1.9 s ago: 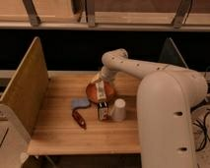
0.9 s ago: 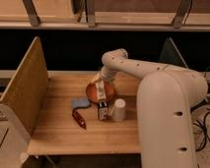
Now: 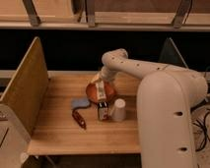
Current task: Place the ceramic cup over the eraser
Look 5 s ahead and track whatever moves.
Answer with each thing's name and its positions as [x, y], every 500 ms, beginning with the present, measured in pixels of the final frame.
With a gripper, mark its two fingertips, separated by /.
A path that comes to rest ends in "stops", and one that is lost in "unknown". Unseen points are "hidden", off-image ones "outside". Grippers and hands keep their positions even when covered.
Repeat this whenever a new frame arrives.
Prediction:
white ceramic cup: [119, 110] [119, 110] [119, 110] [119, 110] [119, 110] [119, 110] [119, 110] [119, 111] [121, 103] [122, 90] [113, 86]
robot's right gripper: [93, 85]/[112, 88] [98, 86]/[117, 87] [105, 87]/[125, 87] [109, 93]/[130, 94] [108, 96]/[129, 97] [113, 100]/[134, 102] [110, 103]/[130, 106] [110, 106]/[126, 109] [122, 104]/[125, 105] [125, 88]/[126, 88] [115, 81]/[117, 81]

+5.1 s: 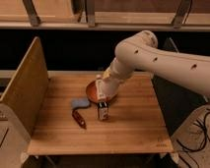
white ceramic cup: [110, 85] [106, 87] [106, 88] [105, 92] [105, 95] [105, 99] [106, 100] [106, 102] [105, 105] [105, 108] [104, 108]
robot's right gripper: [113, 81]/[114, 81] [109, 82]/[110, 82] [109, 82]/[111, 83] [111, 85]/[113, 85] [105, 92]/[107, 92] [107, 94]/[109, 94] [109, 95]/[111, 95] [108, 98]/[109, 98] [108, 101]/[109, 101] [106, 102]/[107, 102] [106, 103]/[107, 103]

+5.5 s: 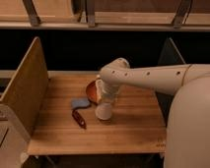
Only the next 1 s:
robot's right gripper: [106, 103]/[108, 104] [102, 104]/[110, 104] [95, 103]/[116, 103]

